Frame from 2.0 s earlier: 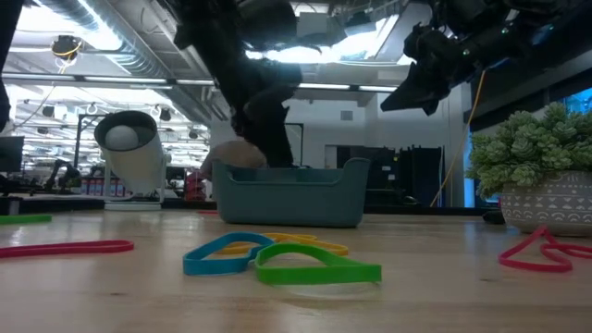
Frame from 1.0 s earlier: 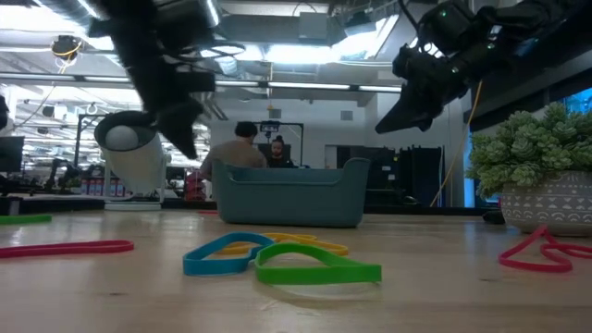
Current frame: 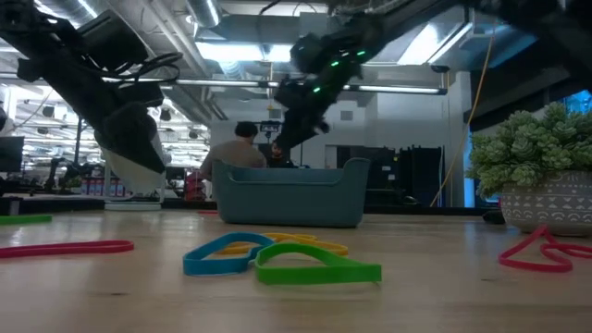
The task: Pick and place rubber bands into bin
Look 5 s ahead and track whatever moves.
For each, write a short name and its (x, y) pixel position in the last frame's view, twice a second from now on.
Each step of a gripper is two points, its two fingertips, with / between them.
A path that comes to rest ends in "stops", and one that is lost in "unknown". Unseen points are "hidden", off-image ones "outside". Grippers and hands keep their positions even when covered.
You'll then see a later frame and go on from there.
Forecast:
robot's left gripper: (164, 172)/(164, 172) (161, 174)/(161, 174) (159, 175)/(159, 175) (158, 176)/(158, 176) (157, 177)/(157, 177) stops
robot's right gripper: (278, 146)/(284, 148) (259, 183)/(262, 184) (265, 200)/(266, 200) (261, 204)/(263, 205) (261, 209)/(262, 208) (261, 210)/(262, 209) (260, 212)/(263, 210) (256, 210)/(256, 209) (255, 209)/(256, 209) (249, 207)/(253, 206) (254, 216)/(256, 213)

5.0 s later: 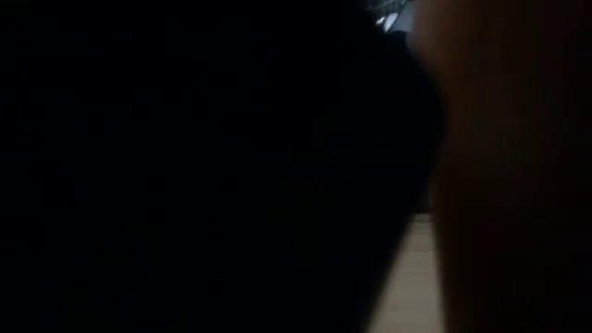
robot's left gripper: (153, 180)/(153, 180) (153, 180)/(153, 180) (153, 180)/(153, 180) (153, 180)/(153, 180) (153, 179)/(154, 179) (165, 170)/(166, 170) (184, 153)/(187, 152) (222, 172)/(230, 174) (238, 207)/(246, 210) (232, 222)/(234, 223) (245, 176)/(245, 176)
robot's right gripper: (254, 216)/(256, 213) (252, 216)/(255, 213) (245, 208)/(251, 206) (244, 196)/(250, 196) (247, 189)/(255, 190) (261, 146)/(261, 146) (311, 106)/(311, 106) (351, 97)/(352, 98) stops

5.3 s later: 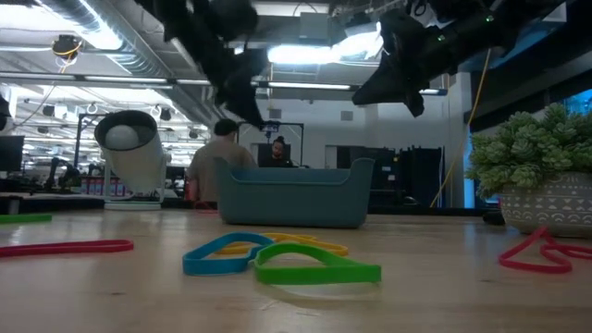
pink rubber band: (214, 209) (216, 212) (216, 212) (223, 195) (248, 152) (274, 141) (280, 173) hidden hidden hidden hidden
robot's left gripper: (263, 128)/(263, 128) (232, 167)/(235, 167) (222, 220)/(227, 221) (221, 215)/(221, 215) (256, 135)/(256, 135) (286, 109)/(286, 109) (286, 179)/(286, 179) (285, 193)/(287, 191) (288, 147)/(291, 141) (271, 154)/(276, 153) (252, 179)/(254, 180)
robot's right gripper: (352, 99)/(352, 100) (358, 109)/(358, 110) (367, 125)/(367, 125) (367, 125)/(367, 125) (367, 124)/(367, 125) (362, 117)/(362, 118) stops

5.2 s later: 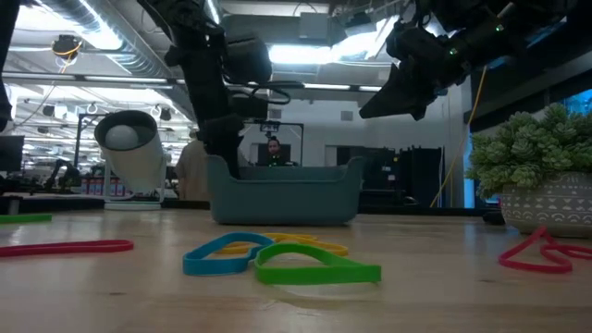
robot's left gripper: (234, 184)/(236, 186) (247, 179)/(248, 181) (256, 147)/(258, 147) (205, 106)/(206, 104) (165, 143)/(165, 143) (178, 134)/(178, 134) (178, 134)/(178, 134) (178, 135)/(178, 135) (175, 145)/(175, 145) stops
robot's right gripper: (359, 114)/(360, 114) (359, 114)/(360, 114) (360, 114)/(360, 115) (360, 115)/(361, 116) (381, 92)/(381, 93) outside outside outside outside outside (432, 61)/(432, 61)

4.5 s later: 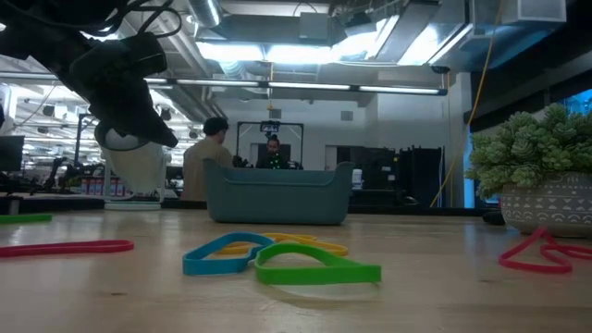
robot's left gripper: (175, 145)/(175, 145) (178, 142)/(178, 142) (173, 142)/(173, 141) (172, 140)/(172, 140) (172, 140)/(172, 140) (172, 140)/(172, 140) (172, 138)/(171, 138) (182, 138)/(182, 137) (180, 125)/(180, 125) (103, 155)/(103, 155) (51, 177)/(56, 177)
robot's right gripper: outside (432, 61)/(432, 61) (317, 115)/(317, 115) (299, 181)/(301, 181) (306, 183)/(316, 185) (314, 136)/(324, 141) (337, 124)/(337, 124) (387, 103)/(387, 103) (383, 78)/(383, 79) (385, 82)/(385, 83) (386, 83)/(385, 84)

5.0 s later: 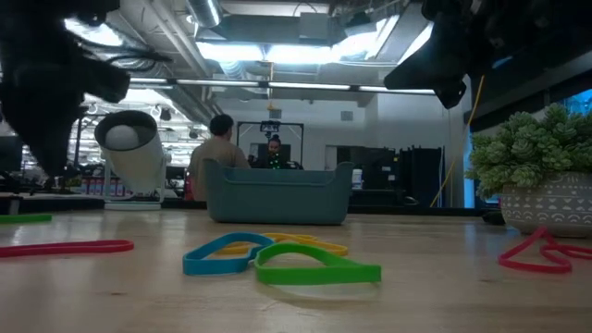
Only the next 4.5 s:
green rubber band: (22, 218) (17, 216) (109, 182) (201, 147) (277, 138) (276, 179) hidden hidden hidden hidden
robot's left gripper: (51, 177)/(56, 177) outside (34, 194)/(34, 194) (193, 98)/(193, 98) (272, 138)/(272, 138) (269, 173)/(272, 172) (260, 125)/(262, 121) (187, 84)/(187, 84) (143, 174)/(143, 174) (140, 192)/(140, 192)
robot's right gripper: (386, 83)/(385, 84) (386, 84)/(386, 85) (386, 85)/(386, 86) (382, 86)/(382, 88) (380, 87)/(380, 88) (380, 88)/(380, 89) (383, 94)/(383, 95) (384, 96)/(384, 96) (424, 70)/(424, 71) outside

